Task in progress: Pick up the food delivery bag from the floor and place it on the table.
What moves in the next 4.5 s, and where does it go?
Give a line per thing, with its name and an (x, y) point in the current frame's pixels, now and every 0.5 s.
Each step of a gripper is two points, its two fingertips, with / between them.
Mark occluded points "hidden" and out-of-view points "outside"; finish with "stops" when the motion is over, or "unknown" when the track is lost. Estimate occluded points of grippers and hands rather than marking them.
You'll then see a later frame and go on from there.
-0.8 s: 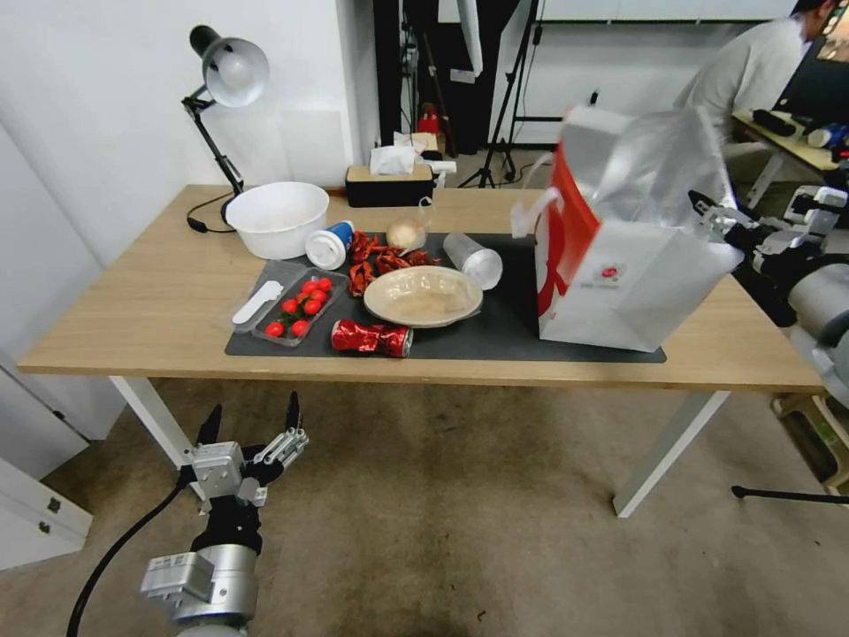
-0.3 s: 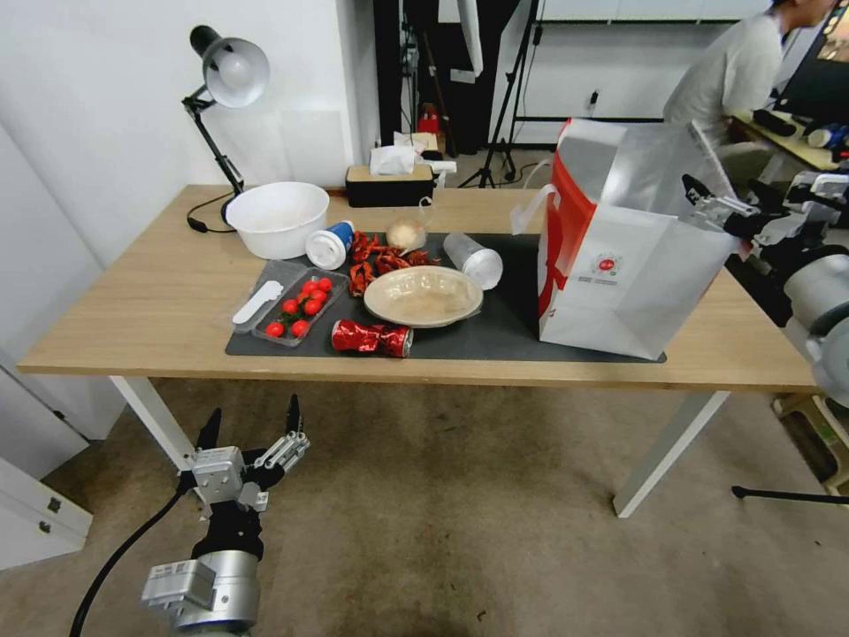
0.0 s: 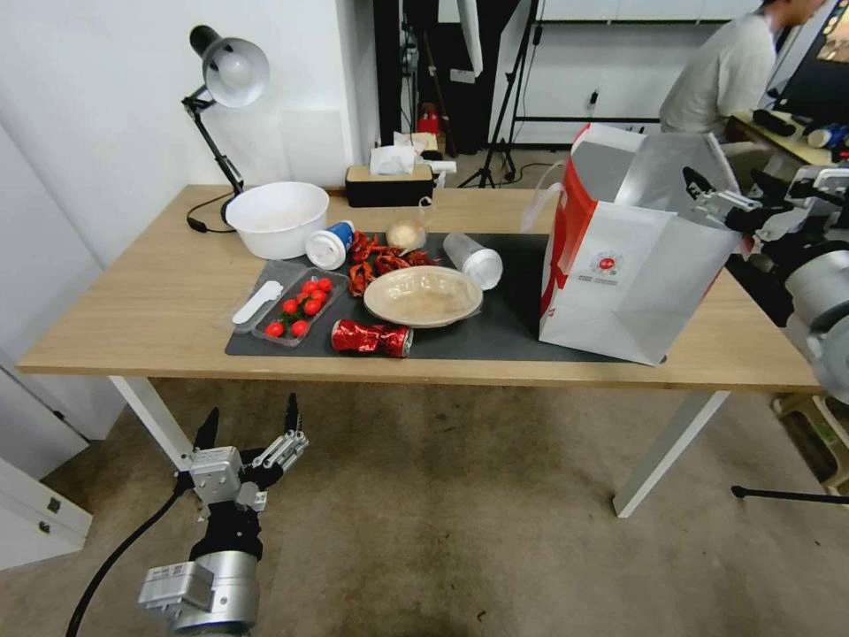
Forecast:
robot's left gripper: (220, 408)/(294, 394) (213, 402)/(287, 387) (210, 395)/(285, 380) (210, 398)/(284, 383) (206, 396)/(281, 382) (215, 403)/(291, 393) (230, 412)/(303, 406) (235, 418)/(307, 412) stops
robot's right gripper: (754, 171)/(688, 168) (750, 163)/(683, 164) (689, 207)/(621, 215) (683, 196)/(610, 214) (655, 235)/(582, 262) (667, 332)/(593, 342) (666, 393)/(596, 394) (655, 397)/(587, 398) stops

